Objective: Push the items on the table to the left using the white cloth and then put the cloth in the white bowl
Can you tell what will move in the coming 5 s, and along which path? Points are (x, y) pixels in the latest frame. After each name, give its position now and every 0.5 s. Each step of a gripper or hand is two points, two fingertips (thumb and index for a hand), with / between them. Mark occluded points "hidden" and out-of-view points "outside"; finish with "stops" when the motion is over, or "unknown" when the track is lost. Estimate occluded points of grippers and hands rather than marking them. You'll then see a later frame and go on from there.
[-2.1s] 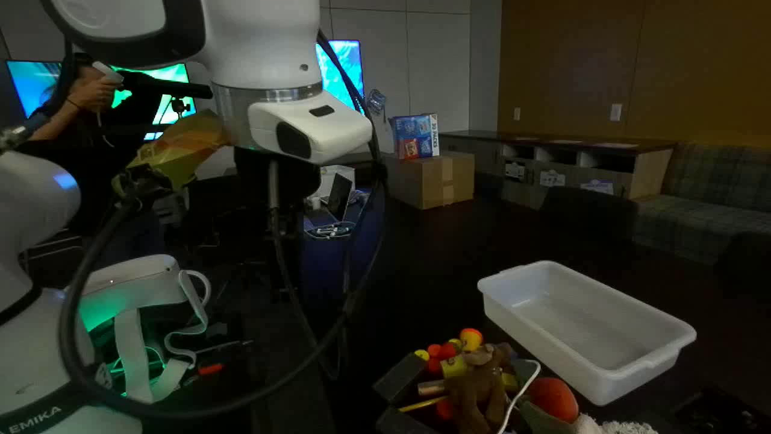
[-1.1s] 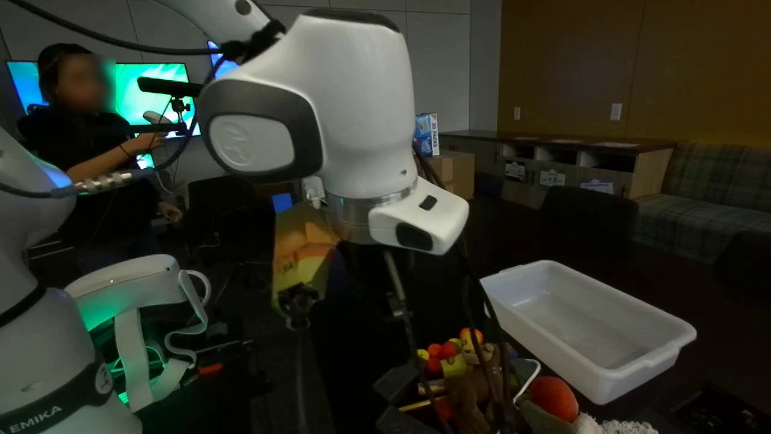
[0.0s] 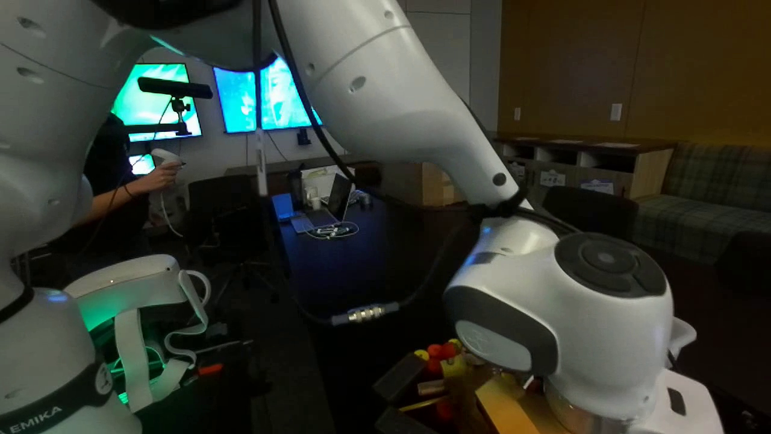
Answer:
hand on the left: (172, 165)/(182, 169) (176, 172)/(184, 176) (164, 183)/(173, 188) outside outside (79, 106)/(88, 111) (105, 131)/(115, 136) (123, 145)/(133, 151) (140, 157)/(150, 163) (155, 164)/(164, 169) (173, 165)/(181, 171)

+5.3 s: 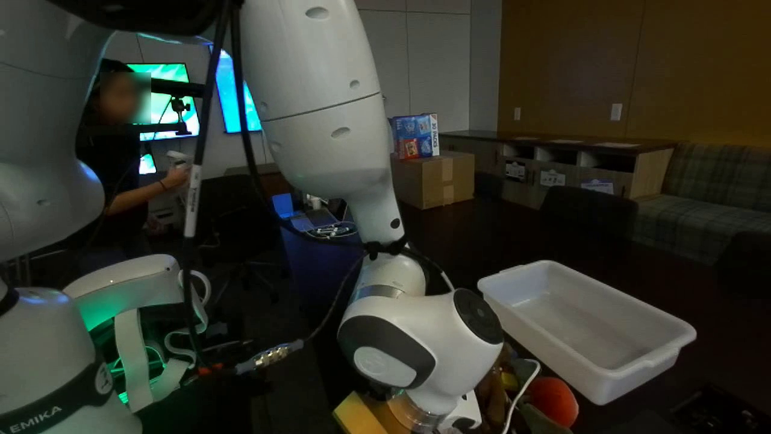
white cloth: hidden (395, 411) (361, 380) (344, 351) (339, 345) (351, 374) (364, 400) hidden hidden hidden (476, 415)
brown plush animal: (479, 388) (479, 382) (471, 365) (468, 354) (467, 351) (467, 351) (467, 351) (467, 351) (467, 351) hidden (467, 351)
white cable: (519, 395) (517, 394) (499, 395) (482, 392) (476, 391) (476, 391) (476, 391) hidden (476, 391) hidden (484, 381)
blue sponge: hidden hidden (493, 424) (467, 415) (459, 412) (459, 412) (459, 412) hidden (469, 415) hidden hidden
black rectangular block: hidden hidden (407, 327) (403, 312) (401, 307) hidden hidden (401, 307) (401, 307) (401, 307) hidden
hand on the left: (182, 166)/(190, 171) (193, 159)/(201, 162) (204, 153)/(211, 157) (196, 143)/(204, 147) (172, 132)/(180, 136) (148, 120)/(158, 124) (144, 120)/(154, 124) (164, 144)/(175, 148) (183, 162)/(193, 166) (193, 165)/(202, 168) (207, 160)/(216, 164)
gripper: outside (370, 406)/(363, 398) (356, 354)/(349, 349) (340, 320)/(333, 316) (329, 323)/(322, 319) (329, 352)/(322, 344) (404, 404)/(396, 391) outside outside outside (462, 397)/(456, 388)

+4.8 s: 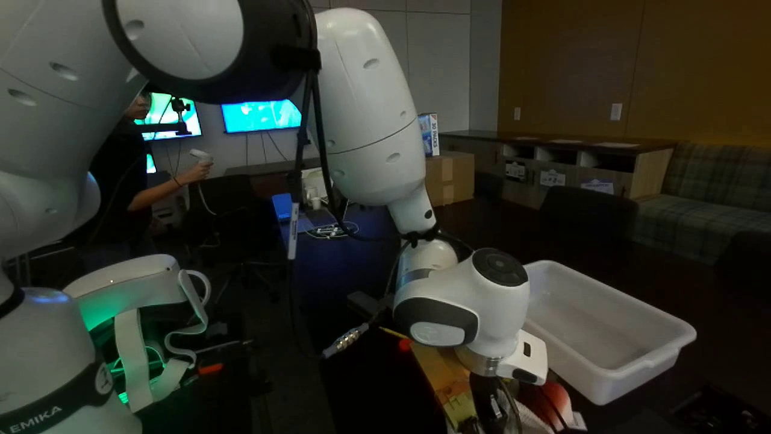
white cloth: (511, 423) (439, 391) (395, 350) (376, 325) (367, 323) (410, 343) (487, 372) (565, 400) (590, 414) (572, 413) (524, 393)
brown plush animal: hidden (460, 339) (434, 318) (421, 307) stops
red plush radish with green leaves: (546, 405) (539, 401) (525, 391) (519, 386) (519, 386) (519, 386) (519, 386) (519, 386) (515, 385) (498, 370) hidden
white cable: hidden hidden (416, 332) (411, 326) (406, 322) stops
black rectangular block: (401, 307) hidden hidden hidden hidden hidden hidden (405, 274) (405, 274) (405, 274) hidden
black rectangular block: (366, 304) (364, 301) hidden hidden hidden hidden hidden (363, 280) stops
small yellow play dough tub: hidden (487, 339) (478, 319) (472, 307) (472, 307) (472, 307) (472, 307) (472, 307) (472, 307) hidden hidden
hand on the left: (201, 164)/(210, 168) (215, 156)/(223, 159) (219, 145)/(226, 148) (200, 127)/(207, 130) (169, 110)/(177, 114) (167, 113)/(177, 116) (187, 125)/(197, 129) (207, 138)/(216, 142) (209, 151)/(218, 154) (211, 158)/(218, 161) (221, 162)/(228, 165)
gripper: (474, 418)/(468, 408) (437, 367)/(432, 359) (397, 322)/(393, 316) (379, 293)/(375, 288) (373, 285)/(368, 279) (397, 315)/(391, 307) (501, 354)/(494, 341) (597, 370)/(585, 358) (586, 397)/(576, 386) (548, 405)/(540, 395) (505, 374)/(500, 366)

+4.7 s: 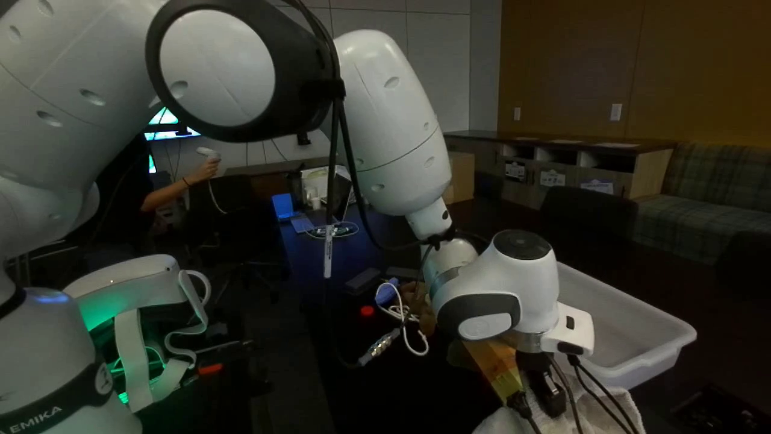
white cloth: (564, 411) (505, 383) (462, 345) (427, 314) (413, 308) (414, 312) (454, 344) (478, 367) (474, 361) (467, 340) (459, 325)
brown plush animal: (422, 306) (421, 306) (416, 301) hidden (385, 278) hidden hidden hidden hidden hidden hidden
white cable: (404, 318) (401, 318) (393, 311) (375, 295) (366, 285) (362, 279) stops
blue sponge: (387, 291) (386, 291) (382, 291) hidden hidden hidden (358, 264) (358, 264) hidden hidden hidden
black rectangular block: (363, 280) (363, 280) (363, 280) hidden (342, 274) stops
hand on the left: (212, 159)/(219, 163) (225, 162)/(232, 166) (231, 156)/(239, 159) (230, 149)/(238, 152) (216, 135)/(224, 138) (202, 132)/(210, 136) (196, 141)/(204, 144) (211, 159)/(220, 163) (230, 172)/(238, 175) (240, 174)/(249, 177) (234, 172)/(242, 175)
gripper: (537, 398)/(529, 389) (489, 361)/(484, 353) (452, 325)/(449, 318) (415, 297)/(413, 291) (401, 284)/(398, 279) (433, 290)/(430, 284) (491, 343)/(487, 334) (515, 378)/(510, 368) (489, 375)/(485, 368) (481, 350)/(478, 344) (472, 329)/(468, 324)

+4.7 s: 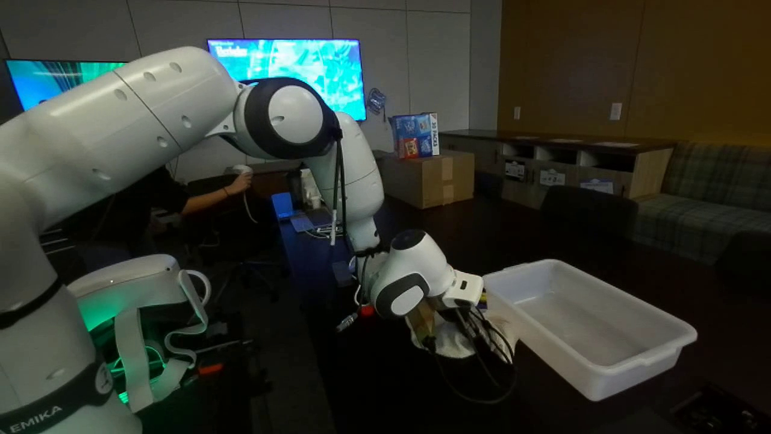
white cloth: (465, 333) (456, 321) (447, 309) (475, 353) (486, 389) (434, 378) (382, 367) (359, 349) (354, 327) (354, 304) (401, 251)
hand on the left: (243, 174)/(252, 177) (229, 171)/(238, 174) (215, 168)/(224, 172) (183, 164)/(191, 168) (161, 160)/(170, 164) (179, 155)/(187, 158) (197, 149)/(205, 153) (208, 142)/(216, 146) (215, 135)/(222, 138) (216, 106)/(223, 110) (235, 92)/(242, 94)
hand on the right: outside outside outside outside (180, 220)/(176, 230) (180, 219)/(176, 229) (181, 219)/(177, 227) outside outside (188, 210)/(184, 219) (206, 207)/(202, 217)
gripper: (479, 343)/(476, 337) (467, 323)/(463, 318) (454, 314)/(450, 310) (475, 350)/(471, 344) (510, 431)/(504, 422) outside (386, 395)/(380, 389) (377, 339)/(373, 335) (375, 310)/(372, 306) (372, 280)/(369, 275) (412, 226)/(409, 221)

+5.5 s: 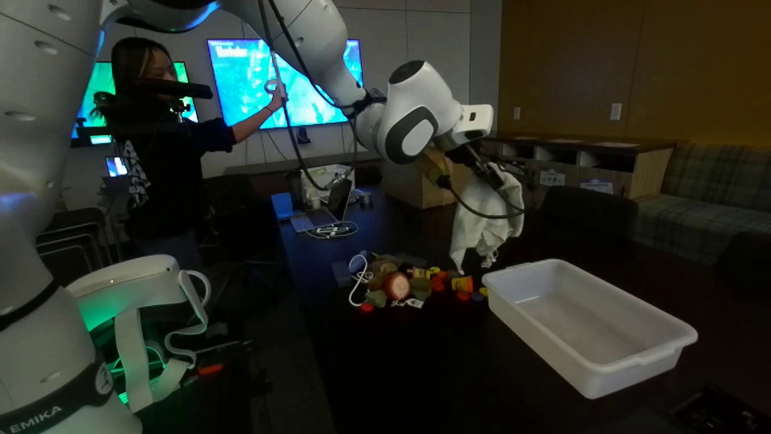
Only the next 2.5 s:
white cloth: (487, 215) (547, 226) (583, 273) (591, 324) stops
hand on the left: (277, 89)/(286, 92) (300, 97)/(308, 98) (307, 100)/(314, 101) outside outside (135, 88)/(145, 93)
hand on the right: outside outside outside (219, 208)/(215, 218) (211, 210)/(207, 220) (205, 212)/(200, 222)
gripper: (492, 184)/(487, 180) (552, 189)/(547, 186) (603, 215)/(590, 207) (634, 221)/(602, 207) (596, 258)/(562, 240) (543, 305)/(512, 278)

